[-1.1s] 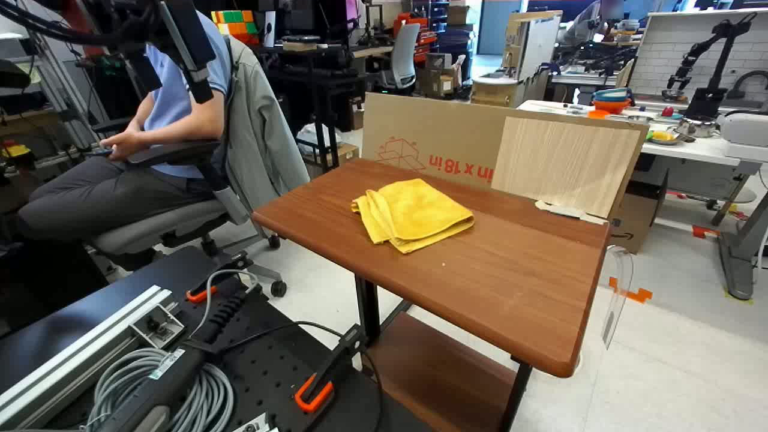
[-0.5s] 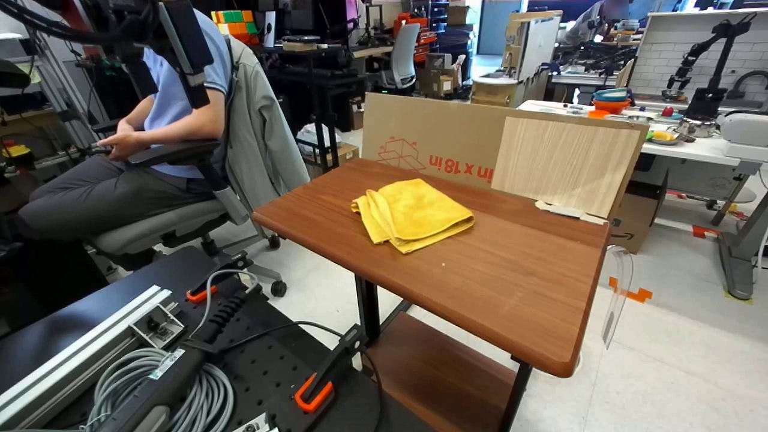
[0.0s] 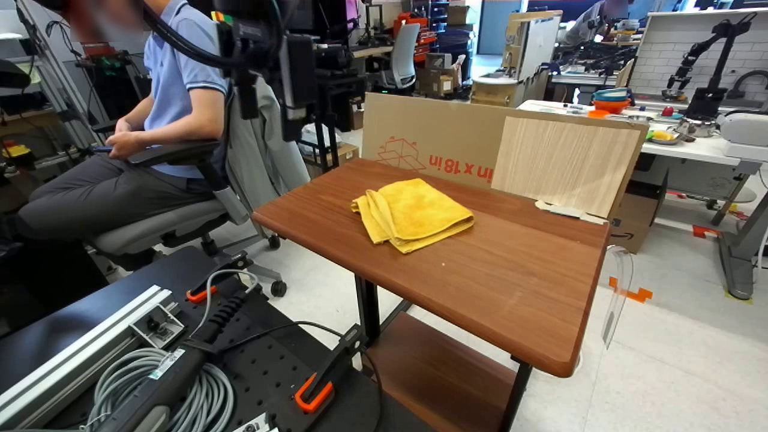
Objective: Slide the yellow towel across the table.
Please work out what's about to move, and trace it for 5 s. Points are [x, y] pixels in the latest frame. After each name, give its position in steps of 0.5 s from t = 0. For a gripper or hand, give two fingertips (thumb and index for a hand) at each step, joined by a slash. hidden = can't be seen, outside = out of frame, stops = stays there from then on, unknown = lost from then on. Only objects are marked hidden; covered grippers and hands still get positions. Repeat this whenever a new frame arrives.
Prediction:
yellow towel: [413, 214] [413, 214] [413, 214] [412, 213] [411, 213] [400, 209] [346, 193] [400, 192] [467, 212] [532, 239] [479, 241]
human hand on the left: [118, 128]/[112, 139] [116, 130]/[110, 139] [115, 131]/[110, 140] [107, 87]/[99, 91] [99, 43]/[87, 42] [92, 8]/[78, 2] stops
gripper: [292, 139]/[253, 120] [370, 186]/[348, 159] [385, 192]/[365, 166] [405, 195]/[396, 166] [416, 229]/[414, 202] [398, 224]/[395, 198] [346, 207]/[343, 182] [392, 197]/[392, 170] [465, 219]/[469, 187] [537, 242]/[551, 203] [479, 252]/[491, 218]

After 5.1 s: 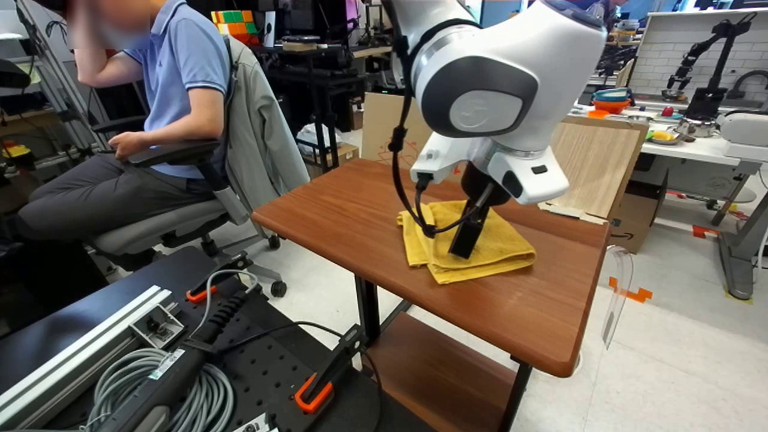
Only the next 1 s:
yellow towel: [466, 241] [383, 244] [330, 239]
gripper: [455, 255]/[465, 220] [371, 245]/[373, 214] [328, 236]/[326, 208]

